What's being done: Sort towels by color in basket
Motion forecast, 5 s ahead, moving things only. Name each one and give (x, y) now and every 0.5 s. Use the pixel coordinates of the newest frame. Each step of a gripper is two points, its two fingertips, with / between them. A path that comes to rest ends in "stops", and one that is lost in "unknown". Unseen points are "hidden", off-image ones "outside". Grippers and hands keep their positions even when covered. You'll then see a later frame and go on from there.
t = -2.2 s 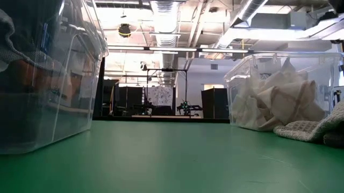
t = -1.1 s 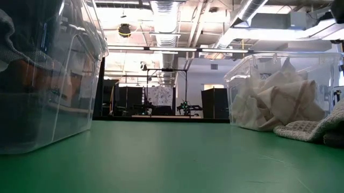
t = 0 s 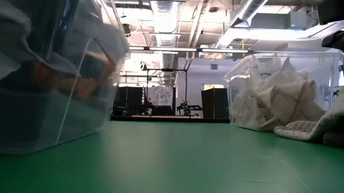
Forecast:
clear bin of dark towels: (60, 74) (71, 77) stops
light grey waffle towel: (316, 122) (316, 118) (315, 121) (292, 88) (264, 45) (259, 28) (269, 29) (288, 61) (306, 92) (306, 101) (306, 101)
light grey waffle towel: hidden hidden hidden hidden (270, 24) (277, 24) (290, 24) (304, 68) (318, 112) (318, 120) (318, 120)
robot's right gripper: outside outside outside (312, 16)/(311, 16) outside outside outside outside outside outside outside

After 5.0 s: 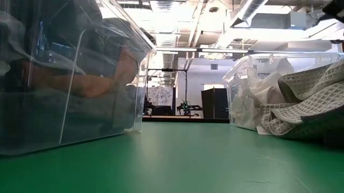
clear bin of light towels: (280, 92) (280, 92) (279, 92) (279, 92) (277, 92) (274, 93) (270, 93) (268, 93) stops
light grey waffle towel: (306, 101) (306, 104) (296, 88) (285, 73) (276, 61) (270, 65) (265, 70) (260, 73) stops
robot's right gripper: outside outside outside/(343, 89) (278, 4)/(278, 4) outside (262, 32)/(262, 32) (272, 84)/(271, 83) (260, 91)/(259, 90) (265, 65)/(263, 66) (281, 45)/(275, 47) (283, 60)/(276, 59)

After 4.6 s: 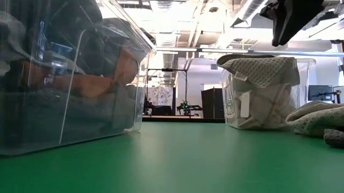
light grey waffle towel: (260, 73) (260, 73) (259, 72) (258, 71) (258, 72) (257, 73) (257, 81) (258, 88) (259, 75) (255, 65) (256, 71)
robot's right gripper: (281, 46)/(274, 48) (282, 62)/(275, 61) (276, 62)/(276, 62) (268, 51)/(268, 51) (259, 48)/(259, 48) (250, 66)/(250, 66) (257, 104)/(258, 104) (263, 121)/(263, 121) (253, 79)/(253, 80) (272, 51)/(271, 57) (248, 42)/(247, 48)

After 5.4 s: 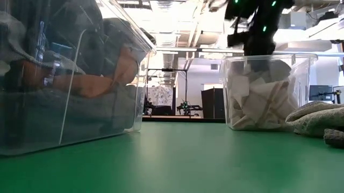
clear bin of light towels: (267, 92) (271, 92) (275, 91) stops
light grey waffle towel: (259, 75) (262, 76) (266, 77) stops
light grey waffle towel: (318, 118) (318, 118) (318, 118) (318, 118) (318, 118) (318, 118) (318, 118) (319, 118) (317, 118) (309, 102) (296, 61)
robot's right gripper: (244, 82)/(244, 82) (253, 114)/(255, 113) (255, 80)/(257, 83) (277, 42)/(274, 50) outside outside outside outside outside outside (313, 12)/(312, 13)

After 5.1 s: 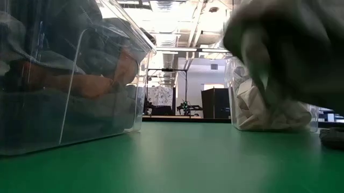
clear bin of light towels: (275, 91) (258, 89) (250, 88) (239, 93) (240, 94) (240, 94) (240, 94) (240, 94) (240, 94) (237, 95) (236, 94)
light grey waffle towel: (266, 77) hidden hidden hidden hidden hidden (239, 84) (239, 85) (239, 87) (236, 88) (235, 86)
light grey waffle towel: (293, 53) (269, 52) (255, 62) (254, 67) (242, 53) (234, 47) (244, 55) (248, 63) (246, 58) (238, 69) (239, 68)
robot's right gripper: outside outside (248, 2)/(248, 2) outside outside outside (243, 11)/(244, 10) (241, 69)/(241, 69) (241, 97)/(241, 97) (236, 116)/(236, 116) (236, 95)/(239, 96)

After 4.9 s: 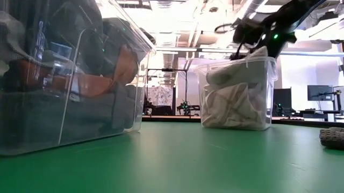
dark grey towel: (333, 138) (333, 138) (333, 138) (333, 138) (334, 138) (336, 139) (321, 137) (307, 135) (236, 88) (188, 62) (159, 23)
robot's right gripper: (236, 102)/(238, 103) (241, 68)/(246, 70) (249, 32)/(248, 39) outside outside outside outside outside (262, 3)/(262, 3) outside outside

